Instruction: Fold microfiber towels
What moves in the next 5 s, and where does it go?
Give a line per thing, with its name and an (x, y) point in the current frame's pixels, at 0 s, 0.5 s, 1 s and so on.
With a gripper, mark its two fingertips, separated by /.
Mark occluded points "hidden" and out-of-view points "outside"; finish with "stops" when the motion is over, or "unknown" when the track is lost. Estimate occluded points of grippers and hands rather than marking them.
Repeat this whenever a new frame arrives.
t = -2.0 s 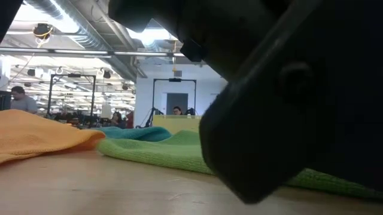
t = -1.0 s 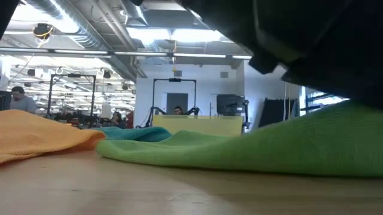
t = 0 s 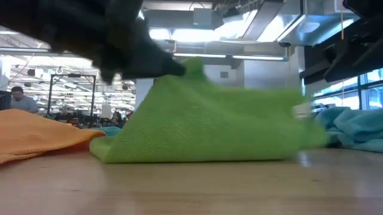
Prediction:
green microfiber towel: (202, 121) (162, 124) (169, 139) (171, 142) (172, 143) (174, 143) (177, 144) (190, 145) (203, 146) (230, 149) (244, 151)
orange microfiber towel: (38, 135) (38, 135) (38, 135) (38, 135) (38, 135) (38, 136) (37, 138) (39, 138) (41, 139) (45, 140) (45, 141)
robot's left gripper: (183, 72)/(183, 72) (129, 69)/(129, 69) (122, 115)/(122, 115) (121, 120)/(128, 116) (131, 80)/(136, 70) (126, 124)/(128, 116) (102, 158)/(98, 155) (98, 168)/(90, 168) (106, 167)/(88, 176) (113, 122)/(90, 123) (76, 147)/(52, 152)
robot's right gripper: (359, 68)/(328, 78) (349, 67)/(321, 76) (338, 66)/(313, 75) (338, 65)/(313, 75) (296, 74)/(280, 85) (240, 101)/(231, 108) (215, 134)/(214, 134) (221, 154)/(220, 154) (266, 162)/(266, 162) (284, 130)/(282, 131) (260, 135)/(259, 135)

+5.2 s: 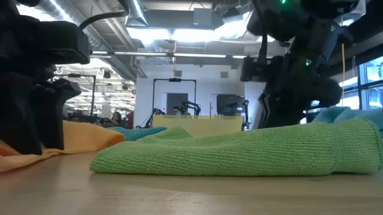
robot's left gripper: (52, 157)/(28, 164) (127, 67)/(116, 62) (142, 114)/(131, 115) (140, 126)/(128, 128) (150, 117)/(139, 116) (171, 100)/(163, 92) (174, 130)/(165, 128) (175, 132)/(167, 130) (173, 134)/(166, 132) (170, 137)/(162, 137) (175, 136)/(169, 136)
robot's right gripper: (262, 147)/(261, 146) (271, 149)/(270, 148) (276, 144)/(274, 144) (277, 125)/(274, 125) (264, 128)/(262, 128) (259, 105)/(244, 119) (266, 122)/(248, 136) (276, 132)/(257, 148) (308, 127)/(287, 150) (327, 134)/(306, 155) (292, 106)/(273, 117)

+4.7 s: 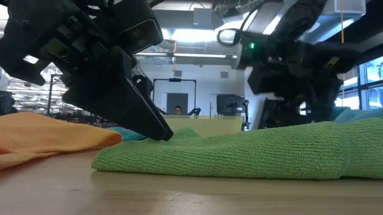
green microfiber towel: (251, 153) (251, 153) (251, 153) (251, 153) (251, 153) (250, 152) (243, 147) (231, 145) (227, 145) stops
robot's left gripper: (171, 138)/(163, 138) (178, 131)/(174, 131) (173, 133)/(180, 126) (182, 133)/(190, 123) (181, 139)/(189, 131) (184, 138)/(185, 137) (178, 110)/(178, 110) (163, 123)/(163, 123) (164, 127)/(164, 127) stops
robot's right gripper: (321, 129)/(301, 144) (285, 114)/(267, 120) (279, 117)/(277, 118) (267, 126)/(267, 126) (259, 145)/(258, 145) (260, 146)/(260, 146) (266, 150)/(265, 150) (266, 150)/(265, 150) (263, 114)/(260, 117) (292, 133)/(285, 143) (298, 138)/(291, 147)

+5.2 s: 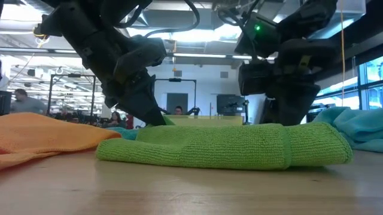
green microfiber towel: (227, 146) (227, 146) (227, 146) (227, 146) (227, 146) (227, 146) (228, 147) (226, 148) (223, 148) (221, 150) (220, 150)
robot's left gripper: (163, 128)/(163, 128) (163, 128)/(163, 128) (163, 128)/(163, 128) (163, 128)/(163, 128) (163, 128)/(163, 128) (163, 128)/(163, 128) (163, 128)/(163, 128) (164, 127)/(164, 127) (166, 124)/(166, 124) (164, 124)/(168, 124) (170, 78)/(170, 76)
robot's right gripper: (286, 137)/(282, 146) (294, 133)/(288, 144) (292, 142)/(287, 149) (303, 141)/(296, 148) (296, 144)/(294, 145) (297, 136)/(287, 149) (290, 149)/(289, 150) (291, 134)/(291, 134) (287, 130)/(287, 130) (284, 130)/(281, 133) (286, 90)/(277, 97)

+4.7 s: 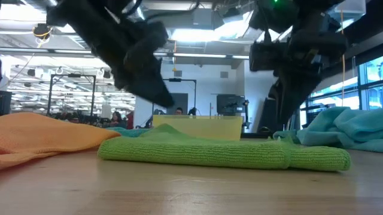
green microfiber towel: (220, 150) (220, 150) (220, 150) (220, 150) (220, 150) (215, 147) (220, 141) (226, 138) (225, 137) stops
robot's left gripper: (169, 106)/(173, 105) (180, 49)/(178, 44) (285, 55)/(294, 56) (286, 133)/(294, 164) (264, 144)/(264, 172) (262, 159)/(262, 161) (268, 142)/(268, 142) (270, 134)/(270, 134) stops
robot's right gripper: (284, 119)/(280, 124) (290, 80)/(280, 86) (298, 70)/(286, 77) (300, 24)/(289, 35) (295, 26)/(286, 36) (311, 36)/(298, 45) (338, 92)/(307, 100) (290, 137)/(269, 124) (276, 154)/(263, 135) (275, 148)/(274, 147) (280, 154)/(266, 138)

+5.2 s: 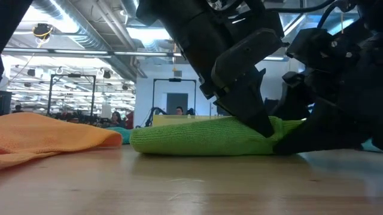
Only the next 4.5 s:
green microfiber towel: (223, 137) (222, 137) (218, 135) (217, 137) (217, 139) (217, 140) (221, 130) (221, 83) (213, 74) (206, 86)
robot's left gripper: (270, 134)/(270, 134) (270, 134)/(270, 134) (258, 124)/(259, 125) (176, 112)/(168, 117) (164, 124)/(153, 140) (153, 144)/(142, 163) (154, 143)/(154, 144) (172, 35)/(172, 35) (176, 58)/(176, 58) (177, 69)/(177, 69)
robot's right gripper: (275, 151)/(262, 130) (268, 142)/(263, 136) (264, 137)/(264, 137) (267, 145)/(266, 144) (263, 144)/(263, 143) (264, 144)/(263, 144) (264, 140)/(263, 140) (249, 46)/(249, 46) (233, 55)/(233, 55) (223, 73)/(223, 73)

